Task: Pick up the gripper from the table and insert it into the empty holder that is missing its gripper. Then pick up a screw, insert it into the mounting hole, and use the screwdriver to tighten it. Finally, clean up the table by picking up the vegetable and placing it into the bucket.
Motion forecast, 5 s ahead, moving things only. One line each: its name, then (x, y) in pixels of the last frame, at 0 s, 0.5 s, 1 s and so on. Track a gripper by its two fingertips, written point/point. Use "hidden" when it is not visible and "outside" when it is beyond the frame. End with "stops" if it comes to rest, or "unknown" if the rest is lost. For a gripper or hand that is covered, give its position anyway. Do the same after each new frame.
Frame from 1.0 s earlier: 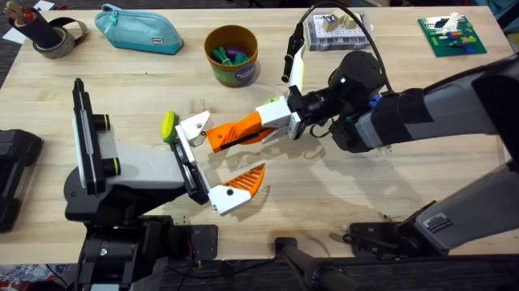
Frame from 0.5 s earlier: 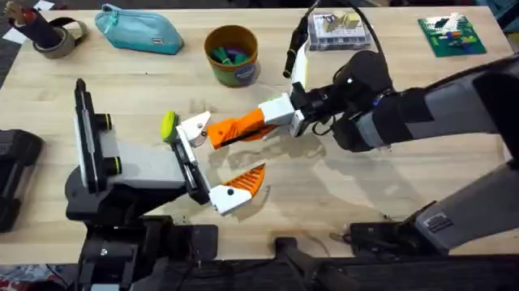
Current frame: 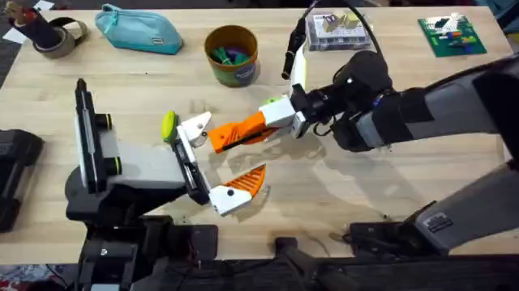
orange gripper finger: (236, 137) (232, 141) (231, 140) (231, 137) (228, 135) (224, 132) (222, 130) (220, 127) stops
robot's right gripper: (241, 135)/(241, 135) (238, 139)/(238, 139) (238, 138)/(238, 138) (236, 135)/(236, 135) (232, 128)/(232, 128) (224, 131)/(224, 131) (220, 129)/(220, 129) stops

